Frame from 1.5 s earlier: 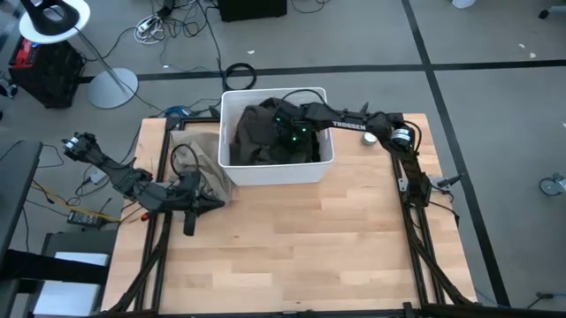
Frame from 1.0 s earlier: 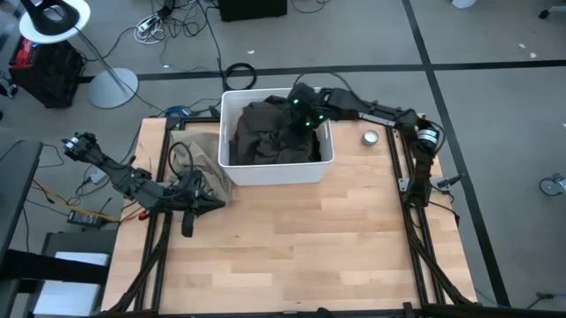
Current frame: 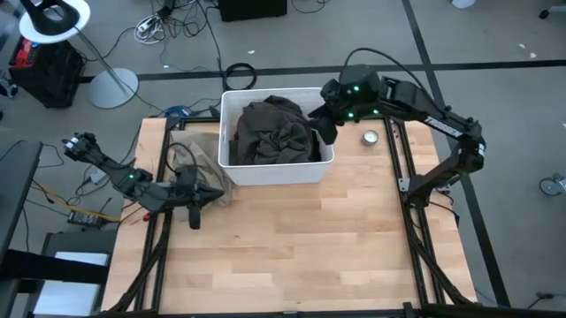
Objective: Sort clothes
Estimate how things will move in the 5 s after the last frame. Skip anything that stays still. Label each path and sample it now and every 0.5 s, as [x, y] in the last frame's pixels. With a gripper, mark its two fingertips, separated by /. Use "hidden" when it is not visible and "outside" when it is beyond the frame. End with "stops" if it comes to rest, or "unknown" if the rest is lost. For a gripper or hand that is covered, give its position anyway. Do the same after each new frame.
beige garment: [200, 169] [200, 169] [200, 169] [200, 170] [200, 177] [203, 186] [208, 196] [210, 202] stops
robot's left gripper: [224, 193]/[225, 193] [213, 190]/[213, 190] [204, 184]/[204, 184] [203, 189]/[203, 189] [210, 215]/[210, 215] [235, 249]/[235, 249] [254, 249]/[254, 249] [226, 220]/[226, 220] [206, 190]/[206, 190] [189, 179]/[198, 183] [182, 176]/[194, 181]
robot's right gripper: [304, 124]/[308, 116] [308, 127]/[313, 119] [310, 132]/[314, 124] [311, 164]/[314, 155] [332, 189]/[334, 178] [349, 186]/[351, 177] [349, 185]/[350, 176] [348, 184]/[350, 176] [347, 177]/[349, 170] [343, 172]/[346, 165] [340, 170]/[343, 164]

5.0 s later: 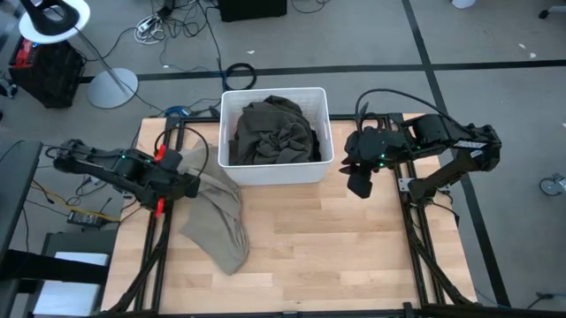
beige garment: [210, 203] [210, 203] [210, 203] [206, 202] [201, 201] [201, 193] [221, 184] [243, 162] [259, 129] [260, 133] [261, 137]
robot's left gripper: [182, 176]/[194, 181] [193, 183]/[203, 185] [210, 187]/[216, 188] [219, 188]/[219, 188] [219, 176]/[219, 176] [219, 165]/[219, 165] [221, 154]/[221, 154] [224, 111]/[224, 111] [232, 39]/[232, 39] [247, 37]/[247, 37] [265, 111]/[265, 111]
robot's right gripper: [340, 170]/[343, 164] [339, 170]/[341, 164] [338, 171]/[341, 165] [338, 175]/[340, 168] [323, 195]/[324, 190] [315, 206]/[316, 202] [315, 213]/[315, 213] [316, 220]/[316, 220] [313, 222]/[313, 222] stops

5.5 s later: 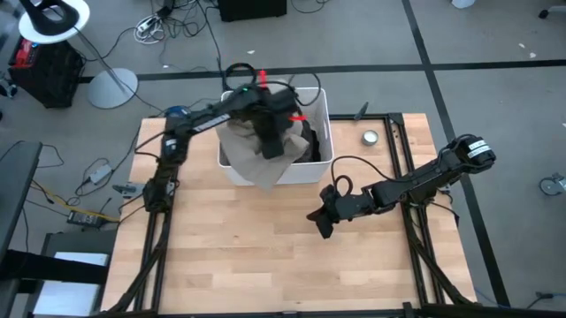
beige garment: [265, 136] [284, 130] [286, 129] [282, 130] [282, 129] [284, 129] [284, 129] [284, 130] [285, 131] [272, 125] [265, 126]
white plastic bin: [276, 136] [277, 136] [278, 136] [278, 136] [278, 136] [278, 136] [277, 136] [275, 137] [274, 137] [260, 134] [254, 135]
dark olive garment: [274, 133] [275, 133] [275, 133] [275, 133] [275, 133] [275, 133] [274, 134] [273, 134] [272, 134] [258, 131] [253, 133]
robot's left gripper: [272, 137]/[272, 137] [296, 142]/[296, 142] [299, 147]/[299, 147] [288, 130]/[289, 131] [274, 117]/[277, 125] [254, 122]/[255, 125] [250, 131]/[250, 131] [253, 144]/[253, 144] [250, 148]/[250, 148] [248, 128]/[248, 128] [237, 123]/[237, 123]
robot's right gripper: [308, 218]/[308, 218] [306, 214]/[306, 214] [334, 196]/[334, 196] [345, 185]/[345, 185] [342, 180]/[342, 180] [318, 152]/[318, 152] [294, 117]/[294, 117] [286, 142]/[286, 142] [286, 147]/[286, 147] [298, 126]/[298, 126] [294, 130]/[294, 130]

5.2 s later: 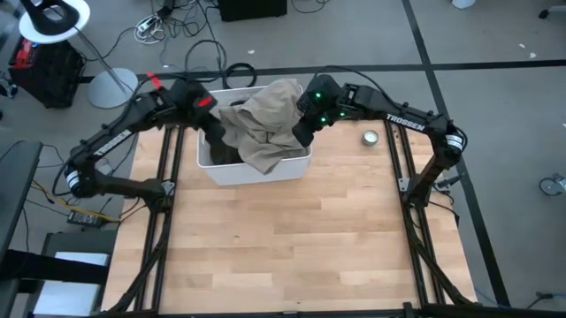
beige garment: [264, 125] [271, 125] [277, 125] [289, 123] stops
white plastic bin: [254, 135] [262, 134] [270, 133] [280, 132] stops
dark olive garment: [253, 133] [260, 132] [268, 131] [278, 128] stops
robot's left gripper: [223, 121]/[223, 121] [193, 127]/[193, 127] [214, 134]/[214, 134] [228, 124]/[228, 124] [218, 121]/[218, 121] [200, 117]/[200, 117] [201, 119]/[201, 119] [200, 119]/[200, 119] [224, 150]/[223, 150] [223, 167]/[223, 168] [219, 173]/[219, 173]
robot's right gripper: [293, 129]/[293, 129] [289, 133]/[289, 133] [287, 141]/[287, 141] [295, 146]/[295, 146] [300, 143]/[300, 143] [307, 151]/[307, 151] [329, 169]/[329, 169] [327, 178]/[327, 177] [329, 179]/[329, 179] [330, 193]/[330, 193] [337, 187]/[337, 187]

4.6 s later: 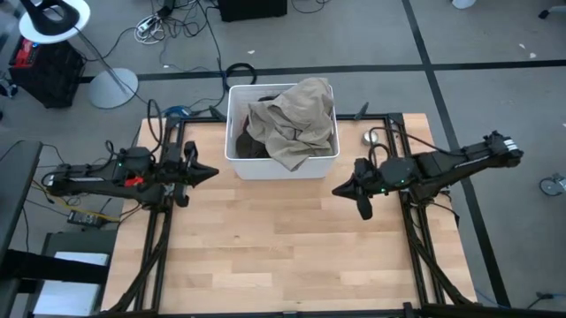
robot's left gripper: [220, 170]/[220, 170] [220, 174]/[220, 175] [226, 187]/[226, 187] [226, 186]/[226, 186] [221, 186]/[221, 187] stops
robot's right gripper: [332, 193]/[332, 193] [338, 188]/[338, 188] [338, 192]/[338, 192] [342, 194]/[342, 193] [348, 190]/[348, 190] [353, 190]/[353, 189] [357, 179]/[357, 178] [354, 176]/[354, 176] [353, 172]/[353, 172] stops

